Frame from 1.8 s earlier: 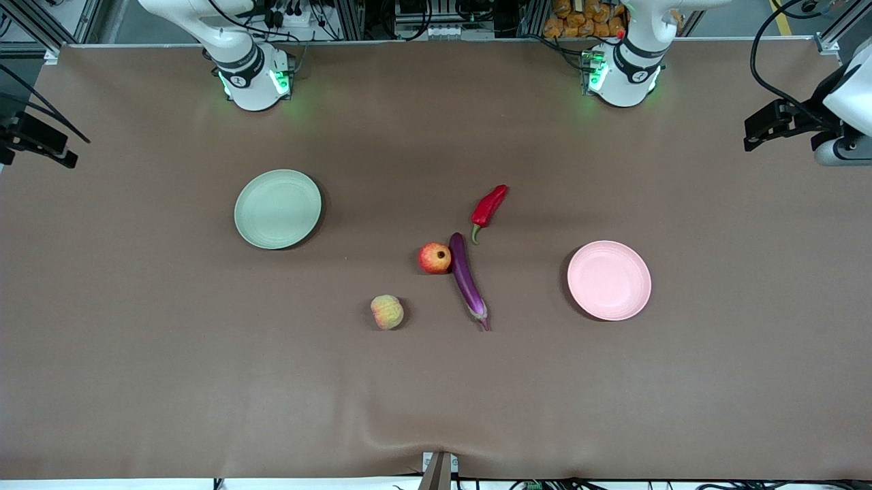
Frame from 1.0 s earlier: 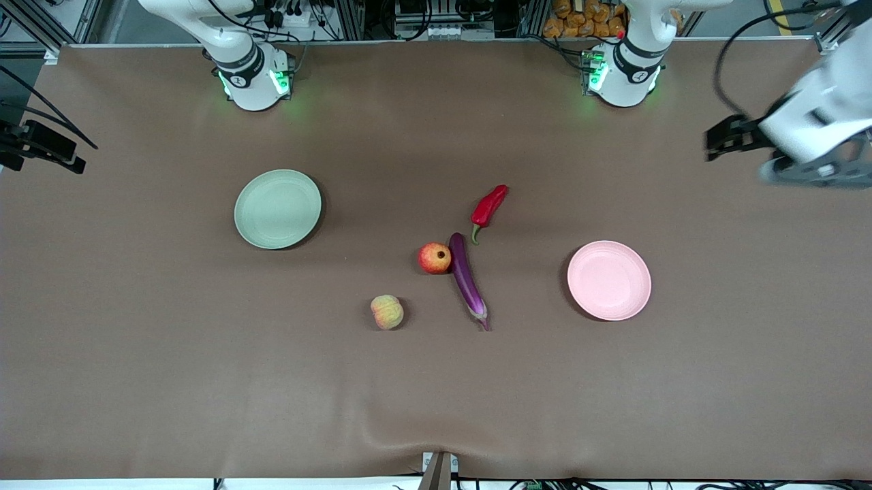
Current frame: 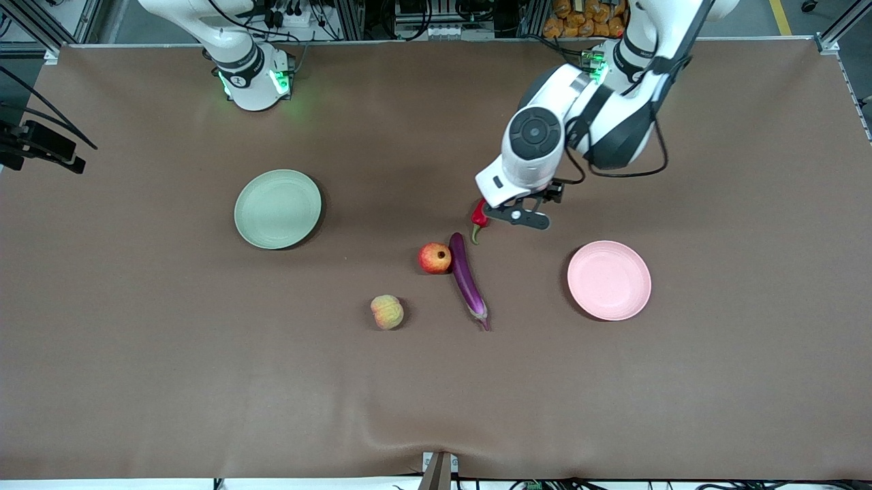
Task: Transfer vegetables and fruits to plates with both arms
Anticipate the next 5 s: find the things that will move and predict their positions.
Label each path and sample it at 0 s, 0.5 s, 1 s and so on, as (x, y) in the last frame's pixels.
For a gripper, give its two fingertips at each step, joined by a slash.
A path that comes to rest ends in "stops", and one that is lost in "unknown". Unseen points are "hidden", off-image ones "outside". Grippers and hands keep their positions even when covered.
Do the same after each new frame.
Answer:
red chili pepper: (488, 210) (488, 210) (488, 210) (488, 210) (490, 212) (492, 214) hidden hidden (621, 271) (616, 267) (611, 279)
robot's left gripper: (502, 189)/(542, 198) (478, 196)/(512, 204) (476, 206)/(509, 213) (476, 208)/(509, 214) (478, 211)/(505, 214) (485, 217)/(499, 218) (537, 250)/(552, 246) (623, 281)/(636, 272) (616, 285)/(626, 274) (615, 280)/(625, 269) (612, 283)/(632, 262)
robot's right gripper: (24, 165)/(81, 168) (24, 165)/(81, 168) (24, 165)/(81, 168) (24, 165)/(81, 168) (26, 165)/(83, 168) (28, 167)/(85, 169) (39, 169)/(96, 170) (43, 168)/(99, 169) (43, 168)/(99, 169) (63, 168)/(118, 167) (62, 169)/(117, 167)

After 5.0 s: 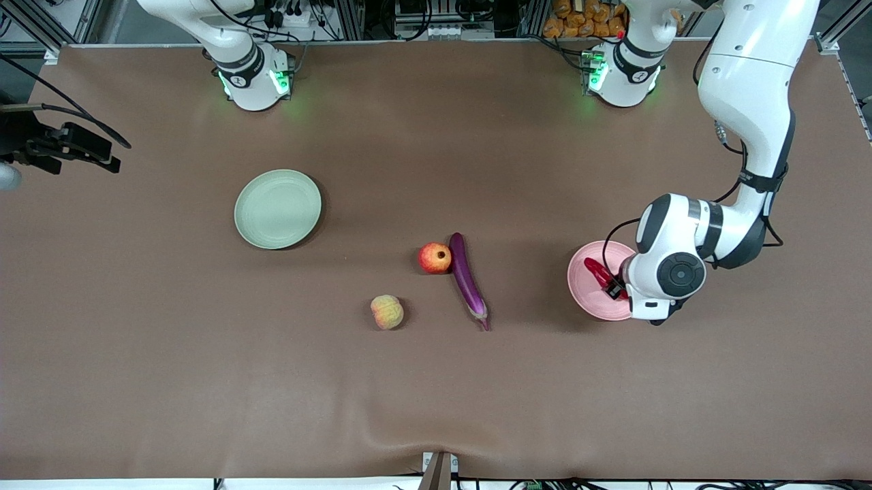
purple eggplant: (467, 280) (467, 280) (467, 280) (467, 280) (467, 280) (467, 280) (467, 280) (467, 280) (468, 281) (500, 281) (548, 279)
red pomegranate: (435, 257) (435, 257) (435, 257) (435, 257) (435, 257) (435, 257) (435, 257) (435, 257) (431, 260) (413, 267) (402, 271)
robot's left gripper: (612, 283)/(633, 262) (615, 280)/(645, 257) (629, 268)/(667, 255) (639, 279)/(679, 267) (578, 291)/(614, 272) (518, 292)/(549, 269) (485, 306)/(510, 279) (468, 311)/(490, 285) (466, 309)/(483, 290) (508, 314)/(517, 303) (598, 307)/(605, 294)
robot's right gripper: (63, 169)/(117, 167) (63, 170)/(117, 169) (63, 170)/(117, 169) (63, 170)/(117, 169) (65, 172)/(119, 171) (112, 221)/(161, 220) (136, 244)/(183, 242) (168, 245)/(212, 242) (215, 244)/(257, 250) (305, 250)/(343, 266) (351, 271)/(385, 289)

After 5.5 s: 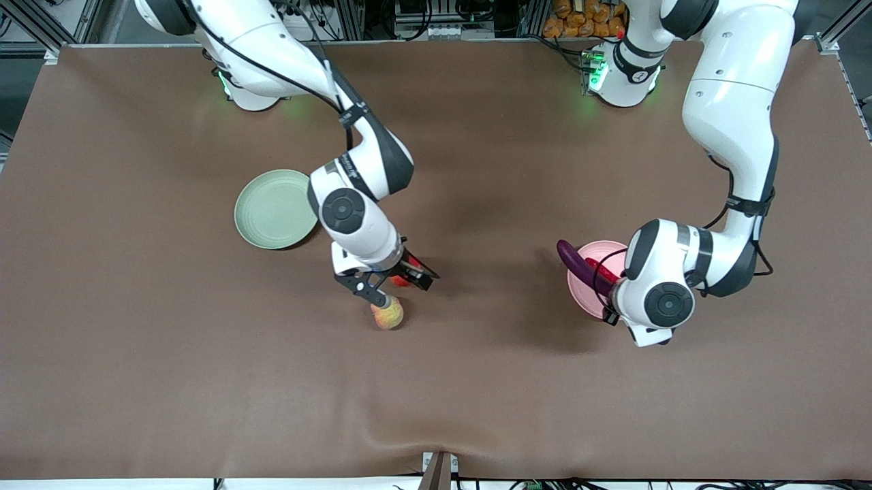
red pomegranate: (403, 271) (405, 272) (407, 270) (366, 258) (318, 236) (280, 209) (288, 206) (304, 205) (303, 207) stops
robot's left gripper: (610, 299)/(616, 287) (607, 298)/(613, 285) (606, 310)/(622, 277) (616, 316)/(635, 283) (644, 300)/(679, 271) (676, 261)/(725, 242) (716, 211)/(774, 205) (716, 193)/(773, 189) (725, 186)/(784, 188) (747, 177)/(810, 178) (744, 178)/(805, 179)
robot's right gripper: (391, 267)/(422, 285) (387, 268)/(419, 283) (393, 262)/(424, 277) (376, 265)/(403, 278) (284, 238)/(317, 248) (260, 207)/(289, 215) (257, 204)/(292, 213) (312, 241)/(346, 258) (363, 286)/(388, 310) (378, 298)/(402, 320) (375, 307)/(394, 322)

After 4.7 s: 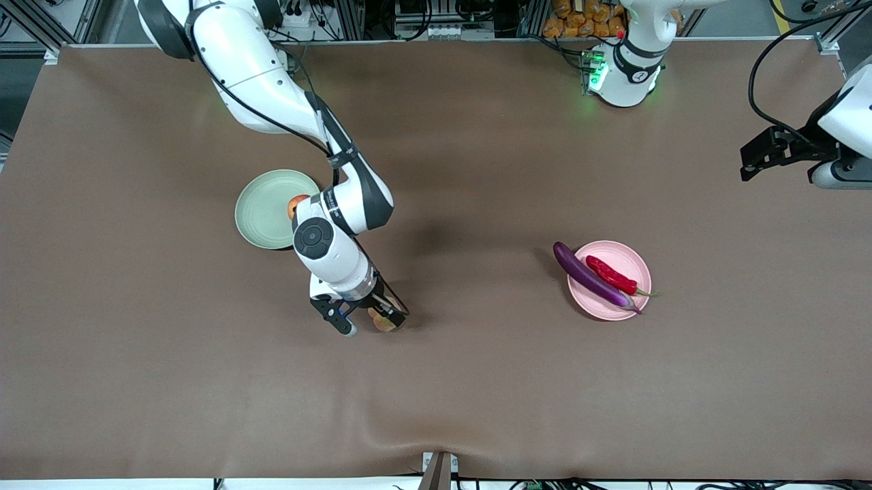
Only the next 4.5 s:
yellow-green peach: (386, 314) (379, 310) (344, 285) (290, 249) (273, 226) (265, 213) stops
robot's right gripper: (374, 301)/(399, 322) (372, 306)/(391, 322) (335, 281)/(357, 298) (267, 238)/(294, 251) (242, 215)/(267, 225) (239, 208)/(273, 222) (219, 218)/(256, 233) (192, 240)/(234, 253) (123, 233)/(174, 237) (36, 166)/(98, 167)

